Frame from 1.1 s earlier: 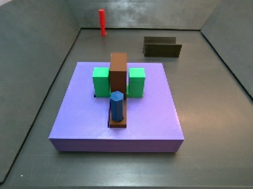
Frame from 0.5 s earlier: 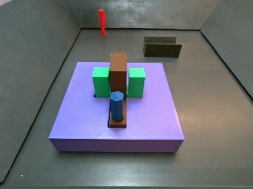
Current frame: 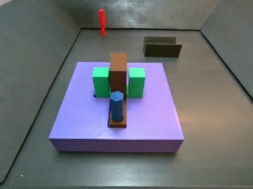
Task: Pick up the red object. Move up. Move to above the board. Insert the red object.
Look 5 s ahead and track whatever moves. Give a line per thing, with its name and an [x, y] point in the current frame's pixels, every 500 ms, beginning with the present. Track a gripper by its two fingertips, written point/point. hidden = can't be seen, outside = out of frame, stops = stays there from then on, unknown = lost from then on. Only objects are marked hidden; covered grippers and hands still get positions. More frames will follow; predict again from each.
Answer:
red peg: [102, 22] [102, 22] [102, 22] [102, 22] [98, 21] [96, 21] [95, 22] [94, 14] hidden hidden hidden
gripper: [112, 2]/[89, 0] [108, 10]/[86, 8] [107, 15]/[87, 13] [107, 19]/[87, 16] [102, 18]/[93, 17] [100, 19]/[91, 18] [99, 19]/[90, 18] [99, 15]/[90, 14] outside outside outside

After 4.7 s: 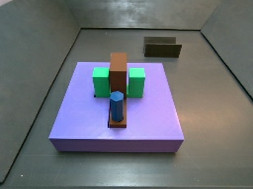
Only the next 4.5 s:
red peg: hidden hidden hidden hidden [138, 13] [131, 27] [126, 40] [124, 44] [121, 47] [120, 56]
gripper: outside outside outside outside outside [144, 24]/[127, 22] [134, 36]/[117, 34] [132, 40]/[115, 38] [129, 44]/[113, 42] [128, 53]/[112, 51]

